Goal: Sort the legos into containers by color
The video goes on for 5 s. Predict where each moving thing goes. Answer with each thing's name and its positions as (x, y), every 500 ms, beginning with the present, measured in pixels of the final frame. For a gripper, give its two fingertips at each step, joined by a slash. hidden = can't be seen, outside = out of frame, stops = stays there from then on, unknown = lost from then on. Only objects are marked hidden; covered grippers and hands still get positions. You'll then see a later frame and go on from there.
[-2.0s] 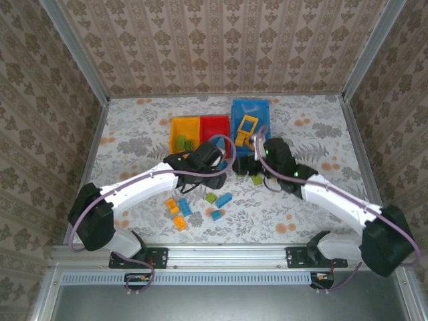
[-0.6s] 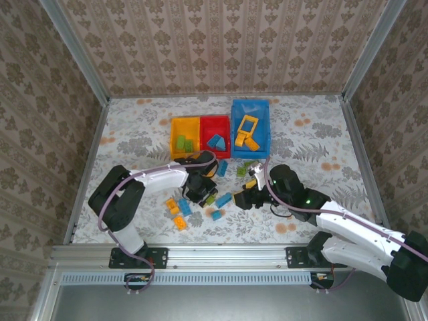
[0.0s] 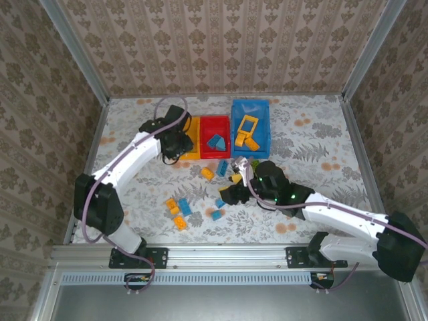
rounded orange lego brick: (207, 174) (207, 174) (207, 174) (207, 174) (207, 174) hidden hidden hidden hidden hidden (249, 144)
robot's left gripper: (181, 153)/(187, 149) (179, 140)/(185, 138) (181, 137)/(192, 133) (171, 133)/(185, 127) (162, 169)/(175, 166) (161, 191)/(173, 190) (162, 190)/(174, 190) (171, 185)/(183, 185) (211, 165)/(224, 169) (226, 160)/(239, 165) (224, 159)/(237, 165)
robot's right gripper: (219, 190)/(229, 179) (212, 174)/(224, 165) (211, 173)/(225, 164) (204, 177)/(217, 167) (201, 179)/(214, 170) (199, 176)/(210, 167) (203, 179)/(210, 173) (209, 168)/(213, 164) (248, 140)/(254, 139) (249, 133)/(256, 132) (245, 132)/(257, 130)

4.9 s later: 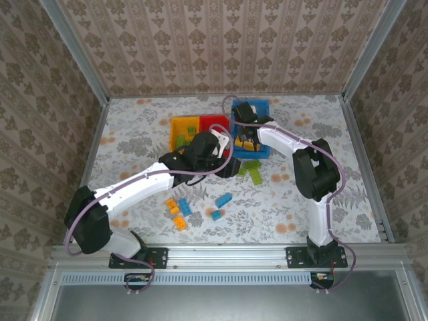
long green lego brick: (255, 177) (255, 177) (255, 177) (255, 177) (255, 177) (255, 177) (256, 176) (254, 177) (222, 165) (186, 141) (185, 133)
robot's left gripper: (224, 159)/(238, 165) (211, 164)/(224, 169) (198, 183)/(210, 187) (208, 189)/(222, 195) (235, 177)/(248, 180) (248, 178)/(264, 179) (249, 183)/(265, 182) (254, 181)/(261, 180) (218, 166)/(225, 166) (180, 135)/(186, 133) (179, 133)/(189, 131)
robot's right gripper: (246, 133)/(258, 131) (248, 127)/(261, 125) (243, 188)/(254, 183) (245, 191)/(256, 185) (262, 176)/(275, 173) (267, 175)/(282, 172) (270, 180)/(287, 176) (271, 181)/(287, 176) (256, 180)/(271, 174) (227, 170)/(241, 162) (225, 163)/(240, 157)

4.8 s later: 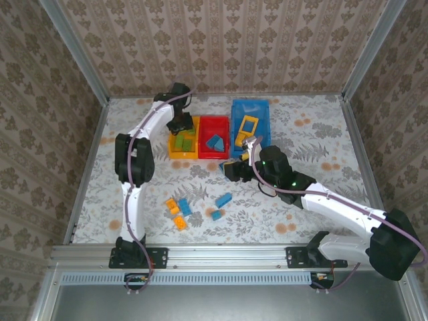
square orange lego brick: (180, 223) (180, 223) hidden hidden hidden hidden hidden hidden hidden hidden (258, 136)
robot's left gripper: (180, 131)/(187, 129) (178, 136)/(189, 133) (149, 166)/(161, 160) (132, 187)/(144, 181) (132, 193)/(144, 189) (132, 195)/(144, 191) (157, 182)/(168, 178) (203, 153)/(213, 151) (217, 147)/(227, 146) (229, 147)/(240, 148) (237, 159)/(250, 163)
robot's right gripper: (225, 164)/(239, 157) (225, 165)/(240, 158) (195, 217)/(203, 201) (179, 236)/(186, 220) (173, 229)/(181, 218) (175, 224)/(180, 218) (200, 177)/(206, 173) (248, 137)/(255, 136) (249, 131)/(258, 130) (246, 129)/(259, 128) (265, 139)/(282, 139)

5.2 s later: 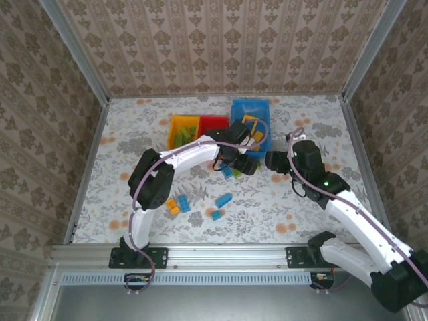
rectangular green lego brick: (252, 165) hidden hidden hidden hidden (180, 144) stops
robot's left gripper: (237, 164)/(251, 171) (240, 161)/(255, 169) (246, 163)/(256, 169) (241, 170)/(246, 173) (187, 137)/(193, 137) (176, 144)/(183, 142) (177, 147)/(189, 145) (151, 154)/(164, 149) (126, 182)/(139, 175) (120, 187)/(133, 181) (121, 186)/(134, 180)
robot's right gripper: (269, 153)/(286, 153) (269, 159)/(287, 159) (270, 162)/(287, 162) (266, 162)/(282, 161) (218, 174)/(230, 166) (194, 163)/(207, 155) (194, 163)/(207, 155) (180, 208)/(189, 194) (159, 215)/(168, 199) (163, 213)/(171, 200) (167, 213)/(174, 199)

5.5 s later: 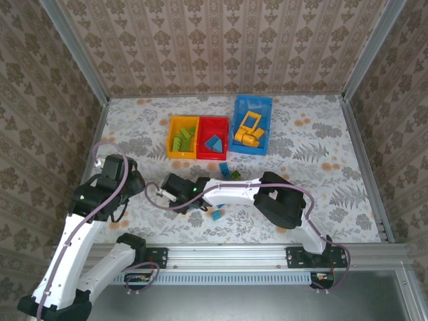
blue lego brick: (190, 202) (193, 201) (193, 201) (193, 201) (195, 200) (205, 199) (213, 192) (213, 156) (212, 140) (210, 135) (210, 135)
robot's left gripper: (123, 185)/(136, 179) (129, 182)/(142, 175) (134, 181)/(146, 175) (134, 181)/(147, 175) (135, 183)/(147, 177) (136, 183)/(148, 177) (139, 181)/(151, 176) (159, 172)/(171, 168) (175, 165)/(187, 163) (182, 166)/(194, 165) (175, 177)/(190, 177)
robot's right gripper: (175, 203)/(177, 199) (177, 185)/(179, 182) (186, 189)/(197, 180) (183, 193)/(196, 187) (186, 195)/(196, 190) (199, 193)/(209, 190) (206, 193)/(212, 191) (209, 155)/(215, 153) (205, 130)/(211, 130) (203, 120)/(215, 121) (209, 135)/(222, 133)

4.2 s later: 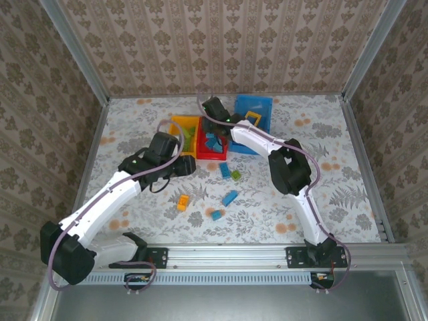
blue lego brick: (225, 171) (225, 171) (225, 171) (225, 171) (225, 171) (225, 171) (224, 171) (213, 163) (218, 132) stops
robot's left gripper: (180, 166)/(192, 164) (182, 167)/(195, 166) (172, 186)/(188, 186) (216, 179)/(231, 182) (221, 166)/(238, 172) (213, 169)/(229, 168) (218, 172)/(227, 170) (208, 163)/(215, 162) (207, 130)/(214, 130) (210, 130)/(221, 129) (199, 127)/(212, 125)
robot's right gripper: (206, 124)/(212, 124) (204, 122)/(215, 122) (214, 159)/(227, 154) (251, 177)/(267, 172) (271, 183)/(288, 179) (266, 185)/(283, 180) (265, 186)/(282, 181) (254, 182)/(268, 176) (239, 168)/(253, 162) (232, 159)/(247, 154) (215, 173)/(229, 162)

